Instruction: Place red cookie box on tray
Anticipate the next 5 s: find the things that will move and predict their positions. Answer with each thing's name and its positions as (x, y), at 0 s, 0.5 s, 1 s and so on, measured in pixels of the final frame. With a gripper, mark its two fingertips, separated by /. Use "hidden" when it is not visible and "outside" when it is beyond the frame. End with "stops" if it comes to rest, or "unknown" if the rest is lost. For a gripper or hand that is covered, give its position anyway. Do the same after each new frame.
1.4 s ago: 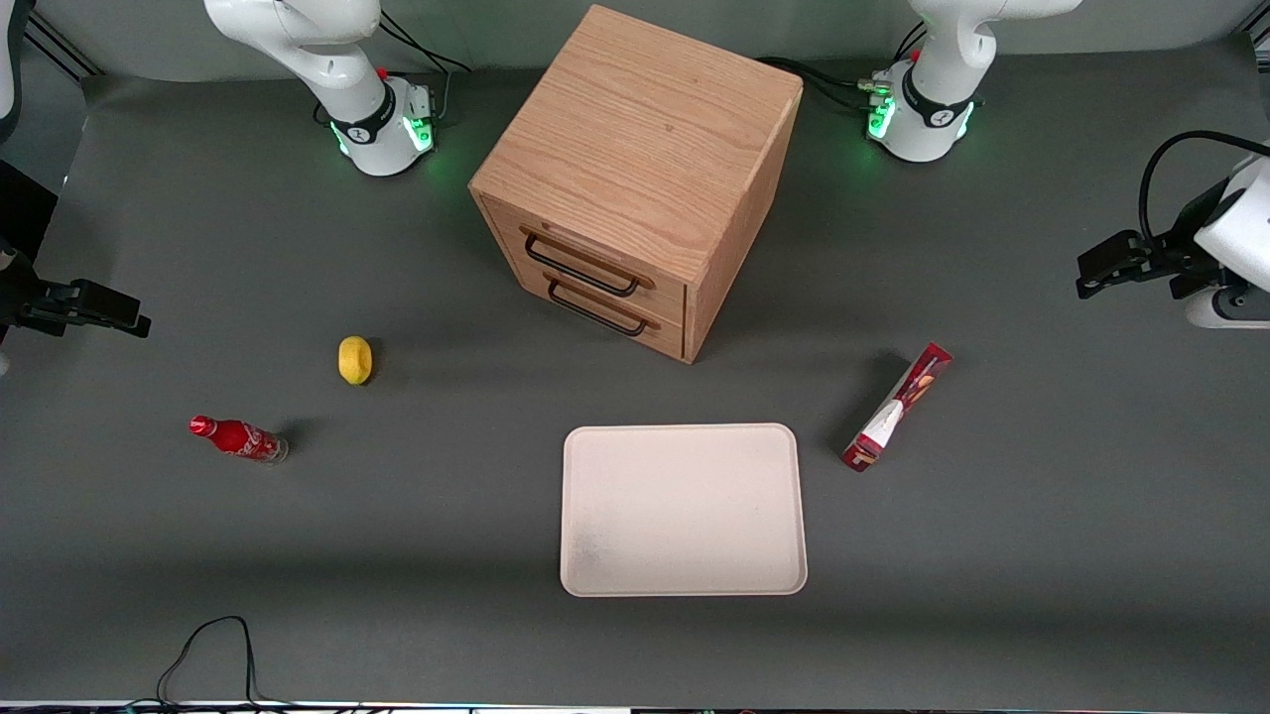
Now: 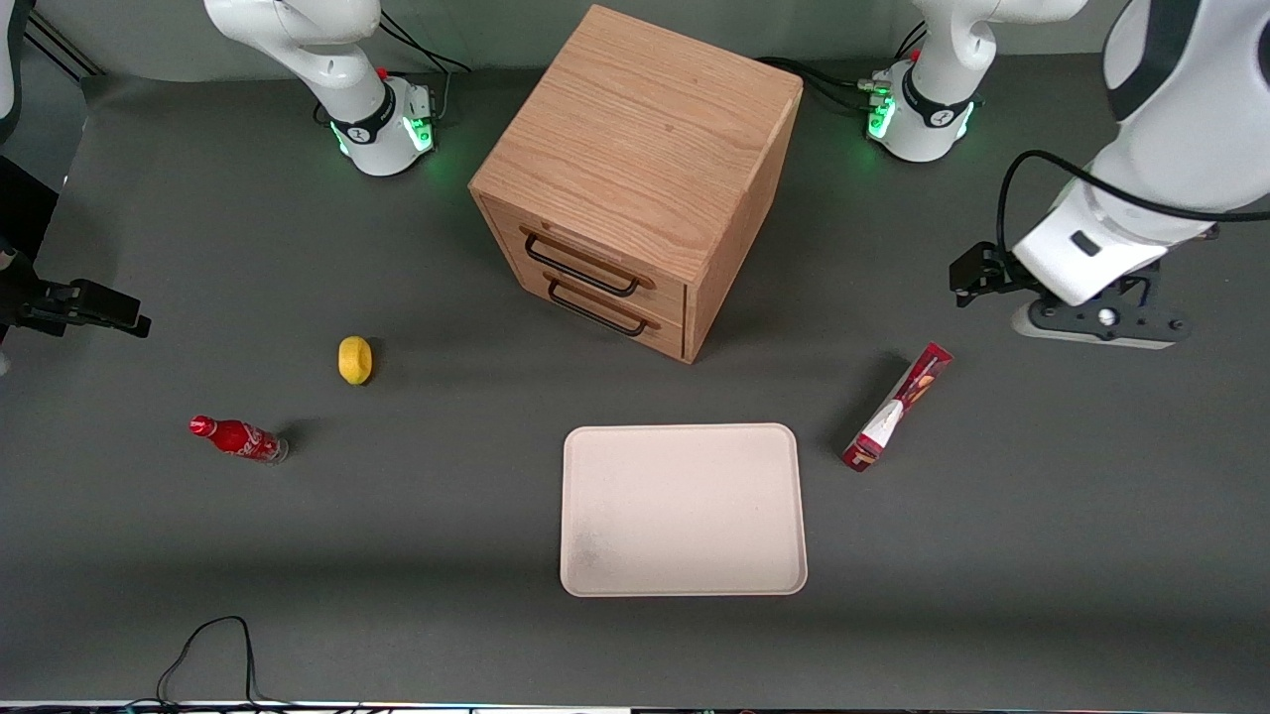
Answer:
red cookie box: (897, 407) (897, 407) (897, 407) (897, 407) (897, 407) (898, 406) (919, 397) (991, 359) (969, 358) (850, 394) (805, 441)
gripper: (962, 300)/(1045, 309) (949, 302)/(1026, 338) (911, 357)/(972, 392) (887, 383)/(939, 415) (880, 388)/(923, 414) (895, 401)/(899, 404) (920, 395)/(921, 396) (1020, 339)/(1022, 340) (996, 351)/(997, 351) (832, 397)/(833, 397) (799, 434)/(801, 434)

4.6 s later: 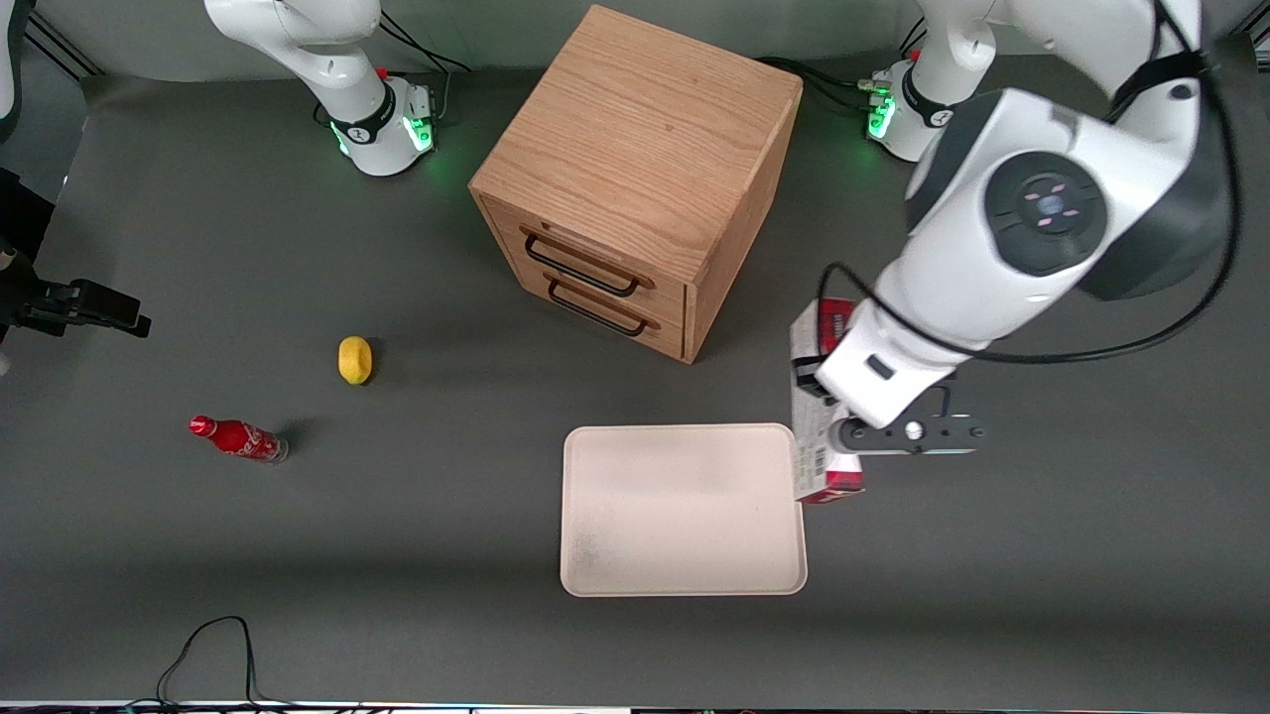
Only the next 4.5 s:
red cookie box: (828, 401) (799, 451) (784, 492) stops
gripper: (814, 401)/(815, 401) (795, 453)/(796, 452) (781, 494)/(782, 494) (777, 496)/(779, 496) (760, 501)/(805, 496) (802, 447)/(876, 436) (907, 362)/(993, 349) (1048, 323)/(1134, 317) (1089, 311)/(1173, 304) (1082, 302)/(1166, 298)

